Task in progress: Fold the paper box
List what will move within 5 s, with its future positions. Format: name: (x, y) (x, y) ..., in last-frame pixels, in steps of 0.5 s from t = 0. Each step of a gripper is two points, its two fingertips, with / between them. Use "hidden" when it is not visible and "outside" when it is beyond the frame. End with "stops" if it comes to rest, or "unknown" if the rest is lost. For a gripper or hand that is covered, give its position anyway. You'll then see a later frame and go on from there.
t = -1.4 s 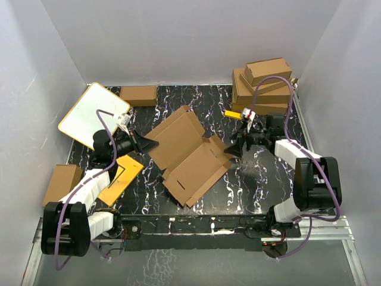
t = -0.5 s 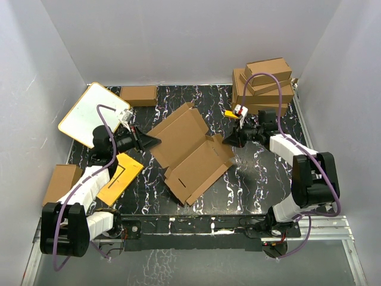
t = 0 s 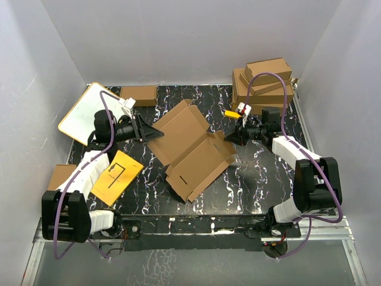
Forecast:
unfolded brown cardboard box: (191, 150) (195, 143) (199, 136) (204, 131) (208, 131) (207, 127) (207, 124) (207, 125) (209, 126) (213, 130) (213, 131)
robot's left gripper: (160, 133)/(163, 133) (163, 134)/(163, 134) (161, 125)/(162, 125) (175, 130)/(176, 130) (188, 133)/(188, 133) (189, 129)/(190, 129) (193, 128)/(193, 128) (192, 130)/(192, 130) (195, 133)/(195, 133) (199, 139)/(200, 139) (200, 140)/(201, 140)
robot's right gripper: (224, 138)/(225, 137) (224, 139)/(225, 137) (234, 131)/(237, 120) (218, 137)/(220, 136) (214, 135)/(217, 137) (214, 134)/(218, 137) (215, 135)/(217, 136) (216, 136)/(216, 136) (221, 133)/(222, 135) (230, 126)/(231, 129) (231, 125)/(231, 126)

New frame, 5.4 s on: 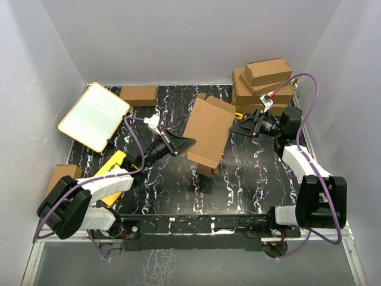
unfolded brown cardboard box: (209, 133) (192, 129) (191, 139) (192, 150) (194, 154) (196, 158) (201, 163) (198, 160) (192, 154) (187, 151) (186, 147)
robot's left gripper: (194, 139)/(195, 138) (173, 133)/(173, 133) (168, 137)/(168, 137) (166, 140)/(166, 140) (166, 142)/(166, 142) (169, 147)/(169, 147) (173, 154)/(173, 154) (169, 146)/(170, 145) (164, 138)/(165, 138) (159, 142)/(160, 142) (156, 142)/(157, 142)
robot's right gripper: (230, 127)/(231, 129) (234, 136)/(239, 123) (234, 148)/(237, 131) (227, 151)/(230, 137) (211, 161)/(212, 160) (208, 163)/(208, 163) (209, 164)/(209, 164) (220, 150)/(221, 145) (231, 147)/(234, 141) (227, 153)/(231, 147) (235, 147)/(235, 147)

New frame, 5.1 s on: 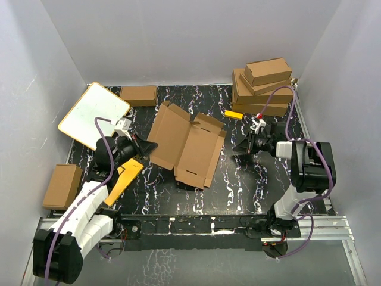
unfolded brown cardboard box: (186, 145) (188, 147) (187, 148) (187, 149) (187, 150) (188, 151) (187, 156) (187, 160) (187, 159) (188, 157) (187, 155)
robot's left gripper: (157, 143)/(157, 143) (158, 145)/(158, 145) (158, 146)/(159, 146) (159, 148)/(160, 148) (160, 149)/(160, 149) (159, 150)/(160, 150) (161, 143)/(162, 143) (163, 142)/(163, 143) (164, 143)/(165, 143) (165, 141)/(166, 142) (168, 142)/(168, 142)
robot's right gripper: (233, 149)/(234, 149) (223, 154)/(223, 154) (218, 153)/(219, 153) (217, 149)/(218, 149) (217, 150)/(218, 148) (220, 153)/(225, 150) (232, 155)/(237, 143) (226, 187)/(218, 167) (219, 184)/(212, 172) (215, 178)/(213, 174) (212, 174)/(211, 172)

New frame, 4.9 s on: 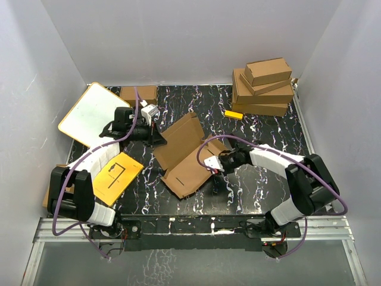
unfolded brown cardboard box: (188, 155) (186, 156) (186, 156) (186, 156) (187, 158) (189, 160) (190, 162) (190, 162) (190, 162) (189, 161) (187, 160)
robot's right gripper: (212, 175)/(211, 172) (208, 171)/(208, 169) (206, 170)/(206, 167) (206, 169)/(205, 166) (209, 170)/(209, 162) (223, 161)/(224, 151) (229, 166)/(229, 165) (228, 169)/(228, 160) (228, 183)/(225, 168) (224, 174)/(223, 167) (219, 169)/(219, 165)

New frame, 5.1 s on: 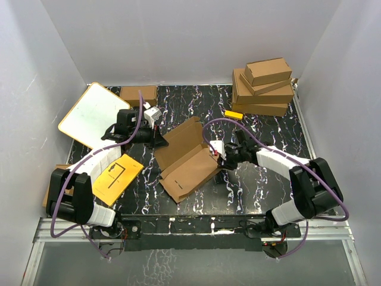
unfolded brown cardboard box: (186, 160) (187, 160) (191, 163) (192, 164) (193, 164) (193, 159) (191, 150) (187, 135) (190, 134) (190, 135) (190, 139)
robot's left gripper: (169, 144)/(169, 144) (169, 143)/(169, 144) (169, 146)/(169, 146) (169, 146)/(170, 146) (170, 147)/(170, 147) (170, 145)/(170, 145) (165, 134)/(166, 134) (159, 134)/(159, 134) (163, 132)/(163, 132) (166, 125)/(167, 125) (167, 131)/(167, 131)
robot's right gripper: (217, 167)/(217, 163) (214, 167)/(214, 162) (216, 159)/(217, 152) (211, 151)/(211, 150) (206, 155)/(207, 154) (217, 154)/(217, 149) (222, 156)/(223, 147) (228, 147)/(232, 144) (224, 147)/(228, 144) (231, 149)/(237, 134) (226, 150)/(232, 135)

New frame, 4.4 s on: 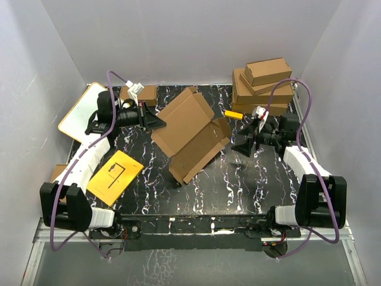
unfolded brown cardboard box: (190, 135) (190, 138) (190, 142) (190, 145) (192, 146) (193, 153) (193, 156) (193, 158) stops
robot's left gripper: (166, 123)/(166, 123) (167, 131)/(167, 131) (167, 131)/(167, 132) (167, 129)/(168, 129) (172, 129)/(172, 129) (174, 137)/(175, 137) (174, 140)/(175, 141) (175, 141)/(176, 141) (175, 143)/(176, 143) (176, 141)/(176, 141) (176, 139)/(176, 139)
robot's right gripper: (231, 147)/(237, 132) (228, 150)/(234, 134) (226, 142)/(228, 136) (225, 141)/(225, 140) (223, 142)/(224, 141) (223, 148)/(223, 148) (223, 153)/(223, 152) (222, 155)/(223, 154) (223, 162)/(223, 159) (221, 158)/(222, 153) (221, 155)/(222, 151)

